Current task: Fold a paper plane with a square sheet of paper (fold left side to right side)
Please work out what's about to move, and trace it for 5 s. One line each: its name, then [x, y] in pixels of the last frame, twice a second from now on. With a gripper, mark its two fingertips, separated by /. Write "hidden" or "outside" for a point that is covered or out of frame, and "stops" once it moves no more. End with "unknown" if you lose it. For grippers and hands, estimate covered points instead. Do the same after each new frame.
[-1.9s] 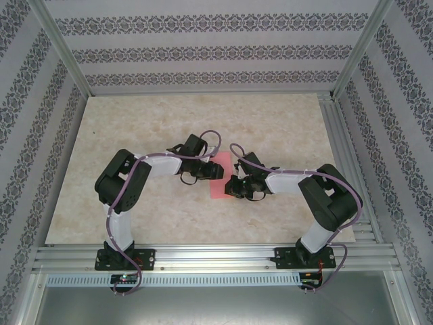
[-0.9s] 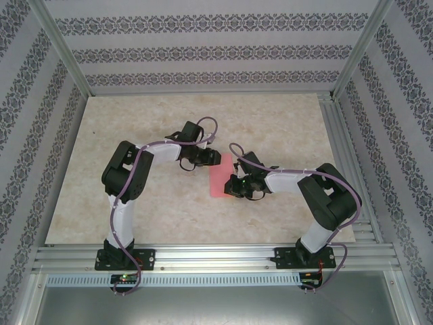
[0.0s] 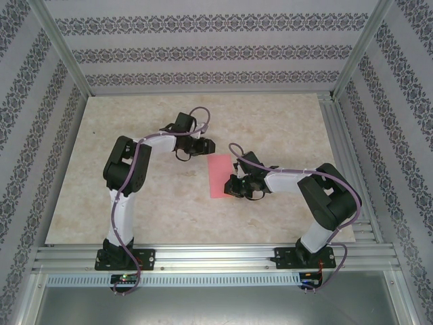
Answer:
robot's left gripper: [207, 152]/[214, 151] [199, 144]/[207, 143] [194, 167]/[202, 165] [198, 173]/[207, 172] [198, 173]/[207, 172] [198, 174]/[207, 173] [198, 173]/[207, 172] [198, 173]/[208, 172] [203, 173]/[212, 174] [207, 181]/[216, 184] [217, 187]/[227, 192]
robot's right gripper: [226, 193]/[227, 194] [224, 192]/[227, 193] [234, 181]/[243, 183] [233, 189]/[240, 191] [234, 189]/[240, 192] [234, 191]/[240, 193] [234, 192]/[239, 194] [233, 192]/[238, 194] [231, 188]/[236, 190] [228, 182]/[232, 184] [227, 176]/[231, 179]

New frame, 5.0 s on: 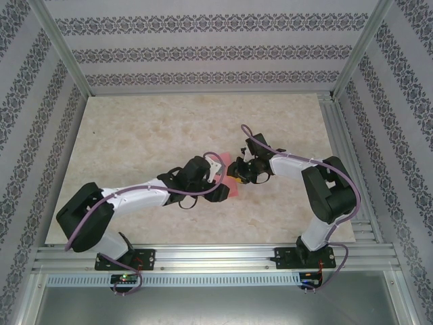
robot's left gripper: [217, 187]/[227, 192] [226, 187]/[237, 192] [230, 187]/[241, 193] [231, 186]/[237, 190] [233, 188]/[233, 188] [224, 189]/[225, 189] [223, 184]/[223, 184] [220, 181]/[221, 182] [218, 182]/[219, 182] stops
robot's right gripper: [227, 176]/[231, 179] [226, 173]/[230, 176] [226, 174]/[230, 177] [227, 174]/[231, 177] [227, 174]/[231, 177] [229, 170]/[236, 175] [241, 166]/[248, 170] [234, 188]/[234, 188] [233, 192]/[233, 192] stops

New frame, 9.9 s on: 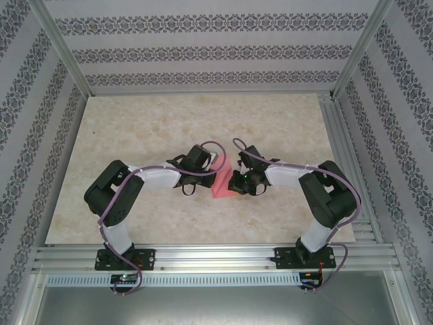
robot's right gripper: [229, 190]/[230, 191] [229, 190]/[230, 191] [229, 191]/[230, 191] [229, 191]/[230, 191] [229, 191]/[230, 191] [229, 191]/[230, 191] [229, 190]/[230, 191] [226, 178]/[227, 179] [221, 177]/[222, 178] stops

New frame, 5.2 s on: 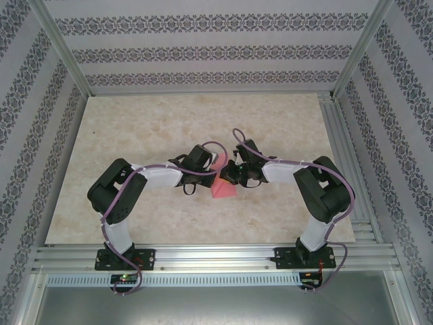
robot's right gripper: [220, 178]/[220, 179] [221, 180]/[222, 180] [222, 178]/[223, 178] [229, 193]/[231, 194] [229, 193]/[231, 194] [229, 193]/[230, 194] [229, 193]/[230, 194] [229, 193]/[230, 194] [227, 186]/[229, 187] [219, 176]/[221, 177] [217, 177]/[218, 178]

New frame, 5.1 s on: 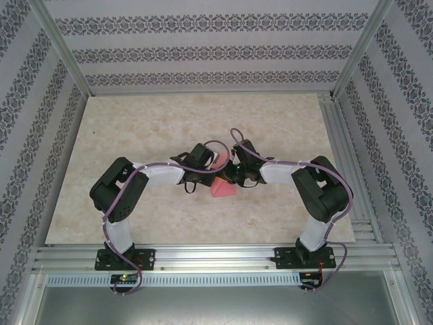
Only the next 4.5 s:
robot's left gripper: [211, 177]/[211, 177] [211, 177]/[211, 177] [211, 177]/[211, 177] [211, 177]/[211, 177] [211, 176]/[212, 177] [210, 174]/[212, 174] [214, 188]/[215, 188] [217, 192]/[218, 192] stops

